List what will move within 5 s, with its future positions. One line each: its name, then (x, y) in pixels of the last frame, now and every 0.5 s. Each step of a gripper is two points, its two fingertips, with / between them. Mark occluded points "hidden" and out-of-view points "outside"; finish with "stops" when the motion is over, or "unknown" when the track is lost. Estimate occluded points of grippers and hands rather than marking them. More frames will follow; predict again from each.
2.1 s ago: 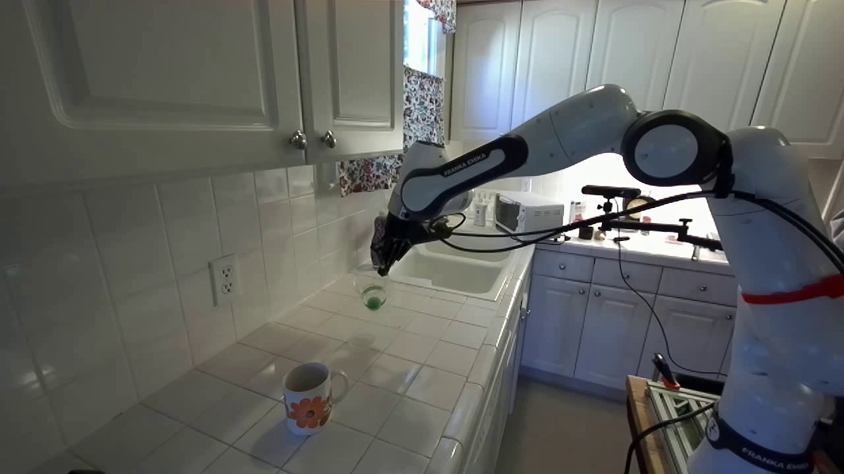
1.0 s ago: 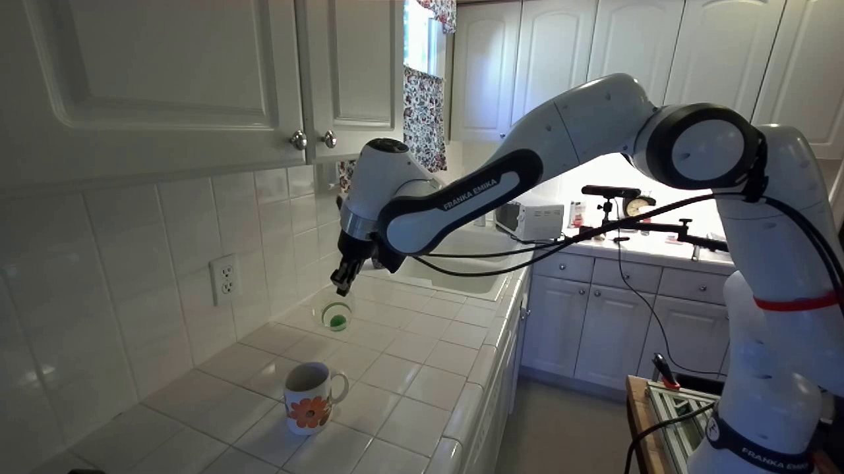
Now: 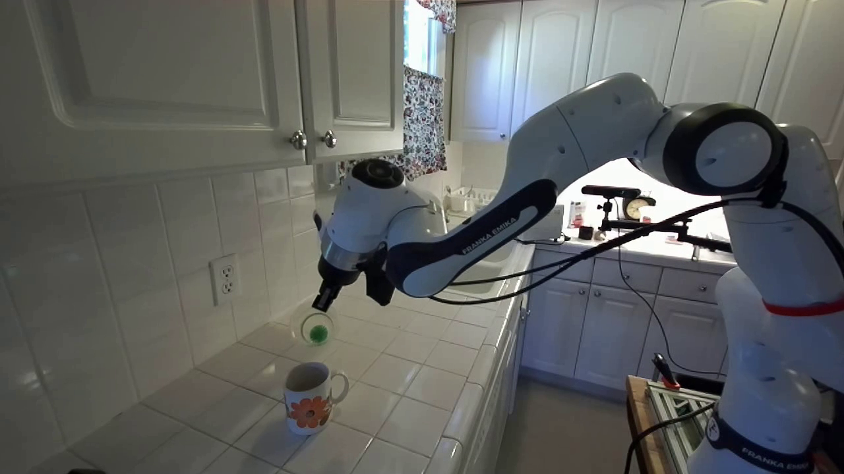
small green object: (318, 333) (311, 333) (313, 330) (307, 330) (302, 329) (299, 326) (298, 324) (302, 325) (306, 326) (309, 335) hidden
gripper: (322, 305)/(321, 307) (316, 307)/(315, 309) (317, 305)/(315, 308) (312, 303)/(311, 306) (306, 308)/(305, 310) (302, 307)/(301, 310) (304, 312)/(303, 315) (310, 315)/(309, 318) stops

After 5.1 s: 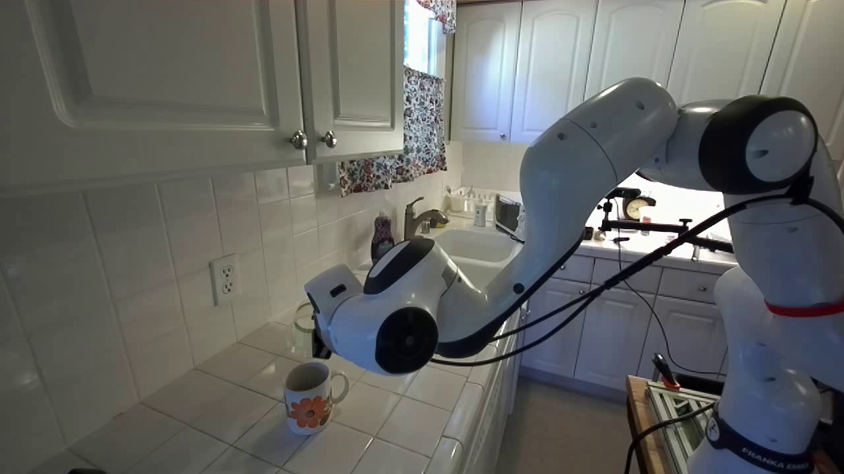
clear plastic cup: (310, 330) (326, 316) (356, 321) (380, 328) (388, 330) (392, 333) (395, 338) (396, 343) stops
gripper: (315, 313)/(314, 317) (332, 299)/(331, 301) (365, 304)/(364, 306) (386, 315)/(385, 317) (394, 312)/(393, 313) (399, 317)/(398, 319) (405, 321)/(404, 322) (405, 328)/(403, 329) (406, 327)/(404, 327) (407, 330)/(406, 331) (413, 318)/(399, 324)

